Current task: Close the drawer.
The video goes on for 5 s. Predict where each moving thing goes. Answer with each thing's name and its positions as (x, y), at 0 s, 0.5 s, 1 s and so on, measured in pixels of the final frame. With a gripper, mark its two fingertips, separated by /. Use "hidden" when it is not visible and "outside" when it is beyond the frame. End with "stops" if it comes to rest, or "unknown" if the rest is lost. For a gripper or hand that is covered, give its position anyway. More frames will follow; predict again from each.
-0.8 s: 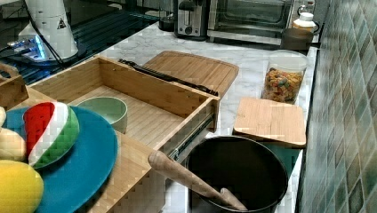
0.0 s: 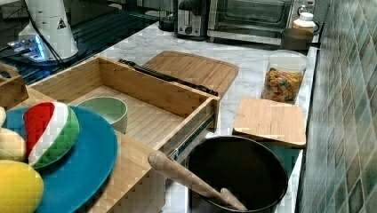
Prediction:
wooden drawer with black handle: (125, 109) (125, 109) (125, 109) (125, 109) (125, 109) (121, 112) (116, 115) (105, 121) (73, 141) (49, 156) (49, 157)
light green bowl: (102, 117) (102, 117) (102, 117) (102, 117) (102, 117) (97, 120) (91, 123) (87, 125) hidden hidden hidden
black robot gripper: outside outside (198, 62)/(203, 64) (192, 70)/(197, 71) (183, 83)/(188, 85) (178, 86)/(183, 87) (173, 88)/(177, 90) (163, 94)/(168, 96) (137, 113)/(141, 115) (117, 125)/(121, 128) (116, 126)/(121, 128)

